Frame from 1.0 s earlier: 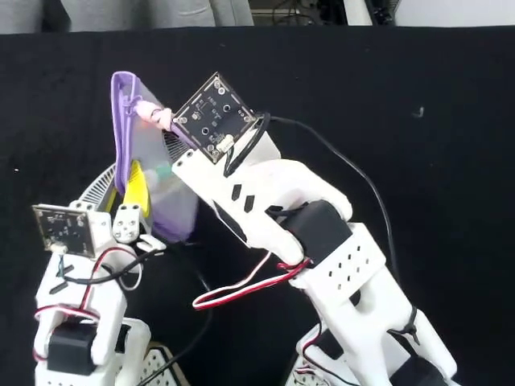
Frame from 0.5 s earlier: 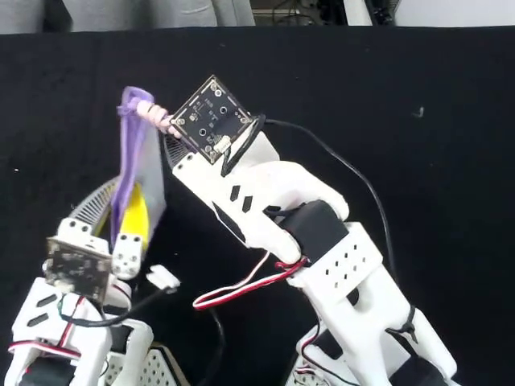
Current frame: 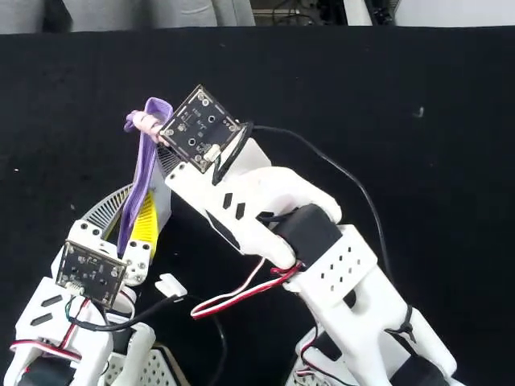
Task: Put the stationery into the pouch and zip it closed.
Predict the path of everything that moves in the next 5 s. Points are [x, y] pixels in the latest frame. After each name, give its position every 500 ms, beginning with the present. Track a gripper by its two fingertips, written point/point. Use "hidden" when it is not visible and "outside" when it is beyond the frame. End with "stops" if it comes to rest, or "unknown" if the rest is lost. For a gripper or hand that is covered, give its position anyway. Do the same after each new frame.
translucent purple zipper pouch: [147, 179] [147, 179] [147, 178] [147, 178] [148, 177] [149, 177] [149, 178] [153, 179] [157, 184] [148, 188] [157, 199]
right gripper: [160, 138]/[167, 133] [159, 138]/[166, 133] [155, 145]/[165, 130] [152, 159]/[174, 115] [162, 172]/[177, 149] [167, 178]/[175, 168] [167, 175]/[174, 168] [197, 136]/[205, 127] [212, 100]/[219, 92] [263, 72]/[270, 67] [279, 64]/[286, 60]

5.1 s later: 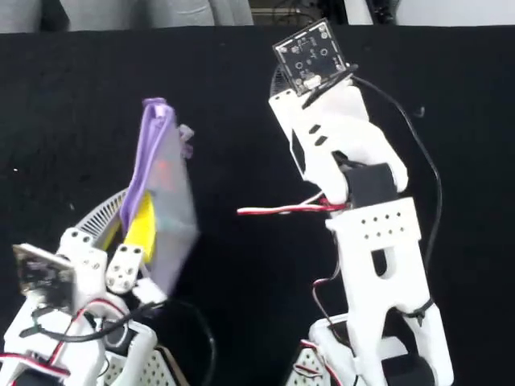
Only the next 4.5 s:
translucent purple zipper pouch: [159, 201] [173, 186] [168, 169] [164, 163] [162, 161] stops
left gripper: [138, 186]/[147, 191] [144, 138]/[156, 138] [142, 128]/[168, 130] [116, 142]/[139, 144] [85, 159]/[100, 160] [53, 176]/[61, 175] [107, 204]/[114, 205] [133, 226]/[140, 225] [140, 238]/[147, 238] [129, 239]/[136, 239]
right gripper: [279, 64]/[286, 60] [275, 66]/[282, 62] [274, 66]/[281, 62] [280, 74]/[287, 70] [288, 83]/[296, 80] [295, 92]/[304, 89] [313, 158]/[321, 155] [322, 193]/[329, 191] [316, 228]/[323, 225] [324, 237]/[330, 234]

